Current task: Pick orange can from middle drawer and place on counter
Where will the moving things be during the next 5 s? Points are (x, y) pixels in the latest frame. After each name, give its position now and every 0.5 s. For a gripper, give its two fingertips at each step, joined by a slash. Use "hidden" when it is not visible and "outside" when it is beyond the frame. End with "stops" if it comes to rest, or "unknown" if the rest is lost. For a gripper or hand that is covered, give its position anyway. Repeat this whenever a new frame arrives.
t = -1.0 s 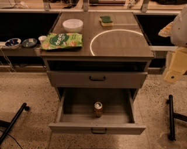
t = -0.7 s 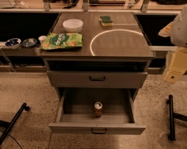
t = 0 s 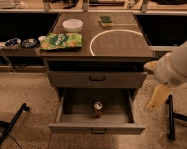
robot gripper with yellow fingers: (148, 110)/(144, 66) (142, 116)/(140, 74) (131, 122)/(129, 83) (126, 129)/(125, 89) (119, 125)/(119, 88) (106, 122)/(109, 89) (96, 119)/(104, 90) (91, 117)/(103, 92) (91, 117)/(105, 95) (88, 116)/(104, 95) (89, 114)/(102, 99)

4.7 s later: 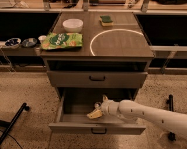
orange can: (98, 109) (98, 110) (98, 110) (99, 108) (102, 101) (124, 96) (144, 81) (156, 75) (155, 62) (144, 48) (124, 39)
robot gripper with yellow fingers: (88, 116)/(103, 95) (90, 113)/(101, 100) (91, 111)/(101, 102) (94, 108)/(101, 101) (97, 102)/(103, 93) (120, 99)/(125, 88) (138, 83)/(144, 72) (152, 76)/(159, 64) (151, 64)/(159, 50) (139, 49)/(147, 36) (120, 38)/(126, 29)

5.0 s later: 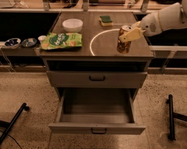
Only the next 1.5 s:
orange can: (124, 39) (119, 39) (113, 38) (109, 38)
robot gripper with yellow fingers: (120, 38)/(126, 29) (114, 40)/(122, 28) (109, 41)/(118, 27) (105, 41)/(115, 26)

